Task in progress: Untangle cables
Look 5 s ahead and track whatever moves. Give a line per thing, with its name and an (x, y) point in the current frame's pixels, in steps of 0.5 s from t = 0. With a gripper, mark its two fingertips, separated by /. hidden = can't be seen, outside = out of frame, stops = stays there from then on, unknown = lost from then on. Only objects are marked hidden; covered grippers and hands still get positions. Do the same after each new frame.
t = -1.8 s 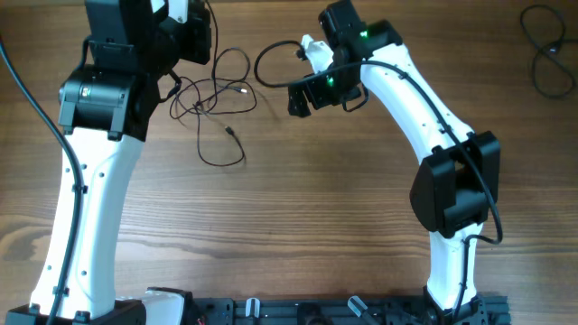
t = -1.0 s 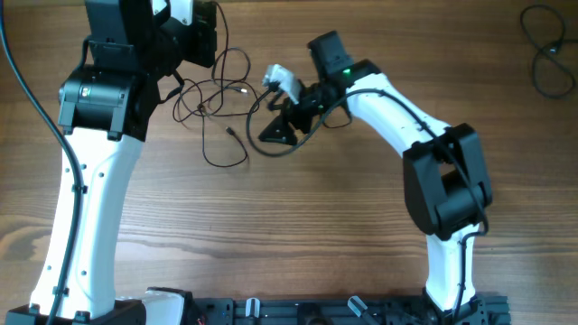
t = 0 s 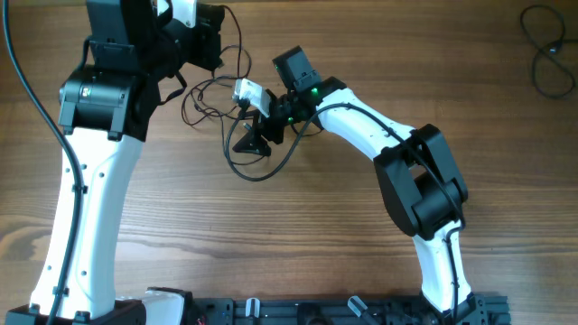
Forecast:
long black cable with silver USB plug: (226, 103) (233, 99) (240, 96) (261, 87) (282, 78) (289, 81) (304, 89) (319, 98) (325, 100) (331, 101) (329, 101)
short black cable with dark plugs: (219, 88) (221, 88) (224, 88) (244, 83) (264, 78) (271, 83) (280, 94) (283, 97) (280, 95) stops
robot's left gripper: (222, 12)/(222, 12) (222, 12)/(222, 12) (222, 12)/(222, 12) (223, 6)/(223, 7) (231, 4)/(231, 4) (241, 19)/(242, 19) (252, 55)/(253, 55) (241, 59)/(241, 59) (199, 60)/(199, 60) (218, 61)/(218, 61) (223, 56)/(223, 56)
robot's right gripper: (236, 149)/(241, 116) (238, 127)/(245, 107) (258, 104)/(259, 104) (325, 94)/(325, 93) (321, 101)/(321, 101) (334, 67)/(334, 66) (384, 37)/(385, 37) (503, 45)/(504, 45) (523, 51)/(523, 51) (481, 56)/(481, 56) (456, 68)/(456, 68)

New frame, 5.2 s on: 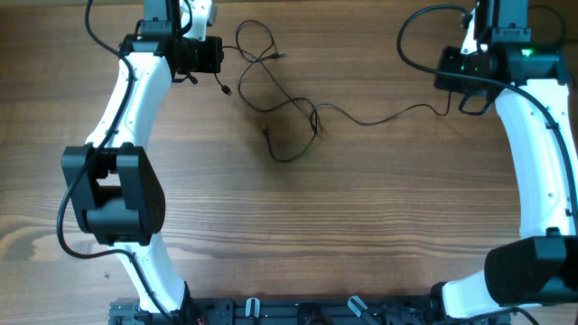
long black cable with silver USB plug: (329, 101) (324, 101) (319, 102) (314, 105) (316, 106) (322, 112) (328, 118) (331, 121) (331, 121) (333, 121) (338, 123)
robot's left gripper: (223, 55)/(223, 55) (221, 51)/(225, 51) (224, 52)/(234, 53) (224, 52)/(239, 53) (225, 48)/(242, 50) (220, 45)/(238, 48) (221, 55)/(238, 57) (240, 59)/(257, 62) (242, 59)/(259, 62) (236, 52)/(255, 56) (228, 55)/(251, 60)
robot's right gripper: (449, 75)/(450, 75) (417, 78)/(417, 78) (416, 79)/(416, 79) (416, 79)/(416, 79) (398, 104)/(399, 104) (350, 114)/(364, 112) (346, 111)/(361, 111) (340, 112)/(360, 113) (335, 114)/(353, 111) (336, 116)/(346, 114) (341, 115)/(341, 115)

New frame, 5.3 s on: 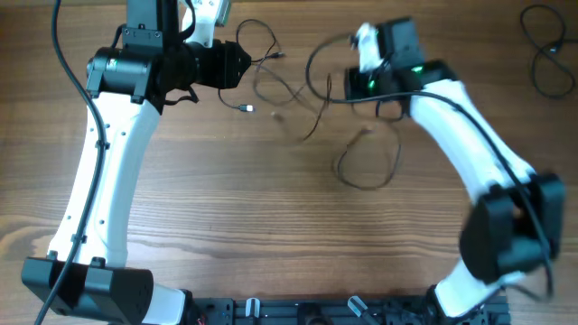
long black cable with silver USB plug: (341, 125) (374, 114) (388, 90) (393, 62) (470, 113) (503, 129) (549, 188) (557, 216) (568, 236) (569, 219) (566, 196)
short black cable with dark plugs: (282, 81) (307, 88) (322, 92) stops
robot's right gripper: (347, 79)/(347, 79) outside (387, 19)/(388, 19) outside outside outside outside outside outside outside outside

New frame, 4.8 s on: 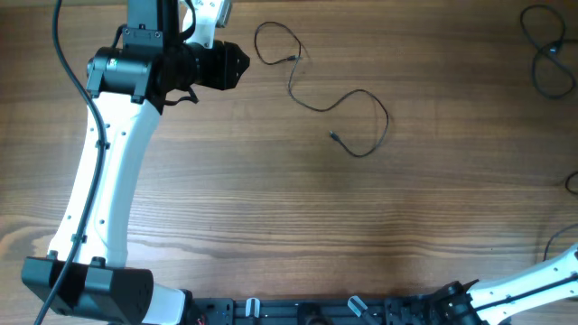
long black cable with silver USB plug: (567, 203) (565, 185) (560, 178) (555, 170) (551, 164) (552, 161) (552, 159) (553, 157) (553, 157) (553, 157) (562, 205)
robot's left gripper: (228, 56)/(248, 61) (228, 55)/(248, 60) (228, 55)/(249, 60) (228, 55)/(249, 60) (229, 55)/(249, 60) (229, 55)/(249, 60) (229, 55)/(249, 60) (229, 55)/(249, 60) (229, 56)/(249, 61) (227, 58)/(247, 63) (208, 34)/(233, 39)
robot's right gripper: outside outside outside outside outside outside outside outside outside (483, 8)/(535, 24) (417, 18)/(473, 21)

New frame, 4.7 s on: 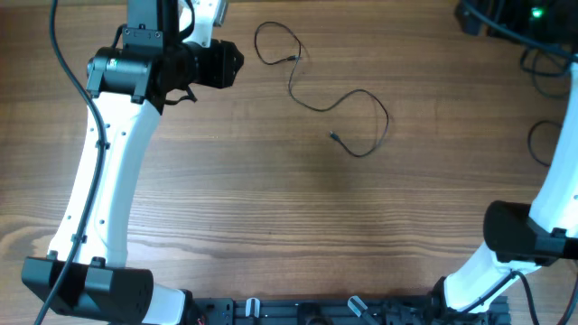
long black cable with silver USB plug: (553, 157) (568, 237) (564, 218) (556, 175) (555, 166) stops
robot's left gripper: (219, 53)/(241, 58) (209, 38)/(233, 42) (208, 46)/(230, 48) (202, 45)/(225, 47) (202, 51)/(225, 53) stops
robot's right gripper: (450, 11)/(503, 21) (412, 21)/(468, 24) (401, 28)/(451, 35) (373, 43)/(418, 51) (375, 62)/(416, 73) (377, 94)/(416, 98) (364, 38)/(404, 41) (390, 23)/(434, 19) (418, 8)/(467, 6) (417, 48)/(465, 47) (390, 92)/(434, 93)

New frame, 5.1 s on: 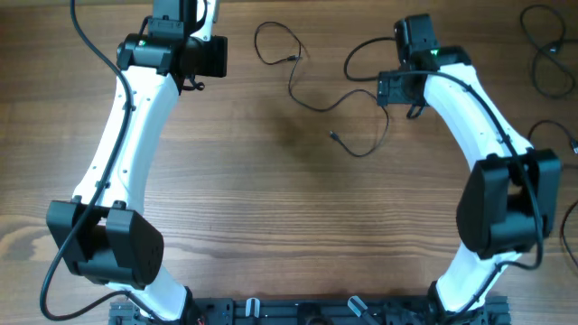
short black cable with dark plugs: (323, 92) (323, 92) (323, 92) (323, 92) (323, 92) (323, 92) (309, 85) (300, 78) (294, 73) (291, 73) (285, 73)
robot's left gripper: (202, 52)/(224, 55) (186, 51)/(209, 53) (190, 47)/(213, 49) (198, 47)/(220, 50) (198, 47)/(220, 49) (198, 47)/(220, 50) (198, 48)/(220, 50) (198, 48)/(220, 50) (190, 47)/(213, 50) (189, 55)/(212, 58) (185, 54)/(208, 56)
robot's right gripper: (389, 95)/(434, 96) (390, 103)/(435, 103) (379, 111)/(420, 118) (368, 117)/(406, 129) (377, 118)/(393, 124) (377, 120)/(386, 123) (362, 108)/(362, 108) (341, 81)/(343, 82) (318, 66)/(337, 69) (306, 74)/(330, 76) (278, 49)/(308, 50)

